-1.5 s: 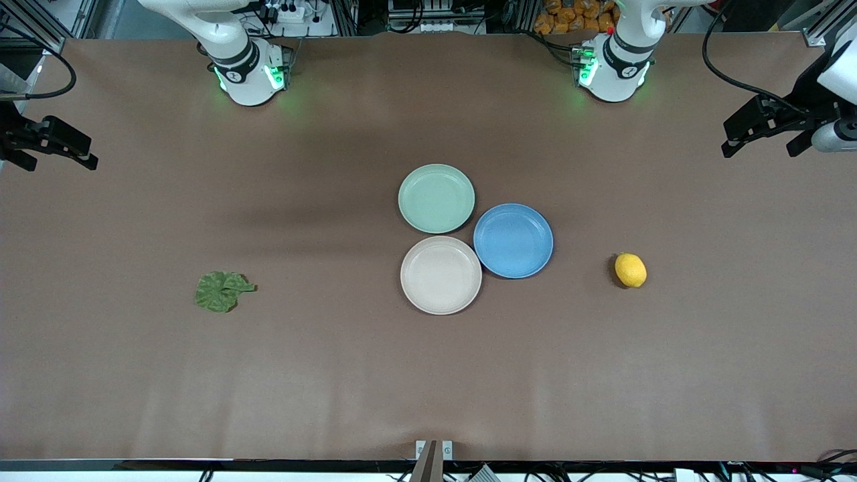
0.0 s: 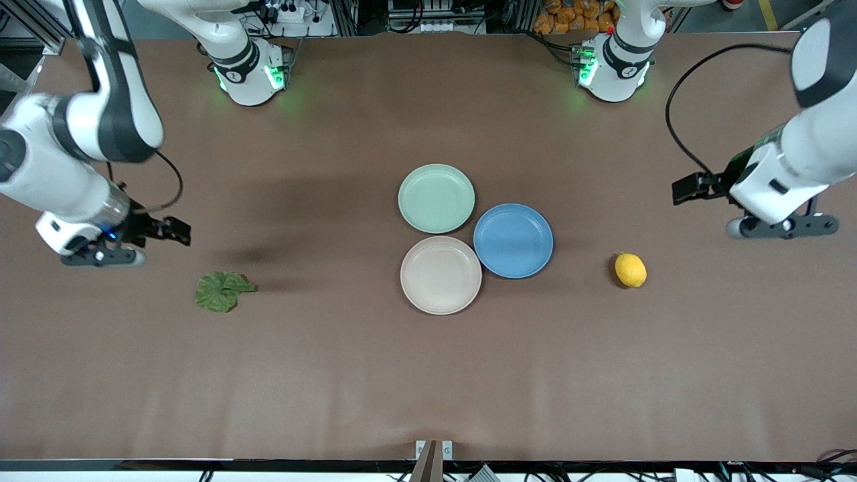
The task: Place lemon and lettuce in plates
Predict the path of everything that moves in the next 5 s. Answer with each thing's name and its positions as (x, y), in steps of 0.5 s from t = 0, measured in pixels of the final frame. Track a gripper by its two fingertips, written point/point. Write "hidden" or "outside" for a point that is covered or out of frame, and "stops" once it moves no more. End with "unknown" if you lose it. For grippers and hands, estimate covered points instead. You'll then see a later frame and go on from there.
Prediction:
green lettuce leaf: (224, 291) (224, 291) (224, 291) (221, 292) (224, 295) (251, 277) (320, 243) (401, 204) (433, 207) (437, 203) (437, 201)
yellow lemon: (631, 270) (631, 270) (631, 270) (631, 270) (631, 270) (632, 270) (627, 277) (609, 289) (550, 285) (504, 285) (475, 288)
robot's left gripper: (675, 201)/(726, 199) (663, 242)/(708, 238) (637, 260)/(676, 257) (617, 263)/(653, 262) (611, 263)/(647, 262) (616, 268)/(642, 268) (619, 281)/(645, 280) (588, 291)/(613, 287) (536, 293)/(560, 284) (491, 295)/(514, 285) (457, 290)/(480, 280)
robot's right gripper: (146, 244)/(187, 242) (180, 278)/(217, 276) (202, 284)/(235, 284) (213, 288)/(239, 289) (226, 291)/(231, 291) (241, 274)/(242, 274) (336, 232)/(338, 232) (402, 196)/(404, 197) (432, 201)/(435, 203) (423, 175)/(445, 189) (365, 152)/(405, 166)

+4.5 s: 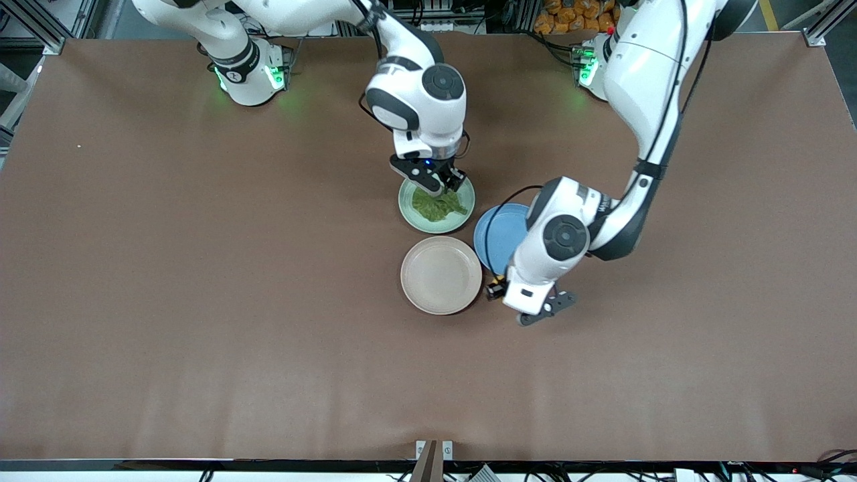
yellow lemon: (506, 285) (476, 288) (456, 290) (446, 292) (439, 291) stops
robot's left gripper: (494, 296)/(517, 285) (459, 290)/(482, 280) (433, 287)/(456, 278) (453, 304)/(485, 290) (556, 327)/(589, 307) (624, 309)/(661, 292) (637, 266)/(677, 255) (688, 231)/(733, 224) (711, 204)/(765, 201) (715, 167)/(775, 170) (709, 161)/(769, 166)
robot's right gripper: (426, 177)/(446, 190) (371, 152)/(410, 166) (269, 168)/(316, 174) (153, 169)/(206, 167) (77, 169)/(131, 164) (46, 166)/(102, 162) (47, 163)/(103, 160) stops

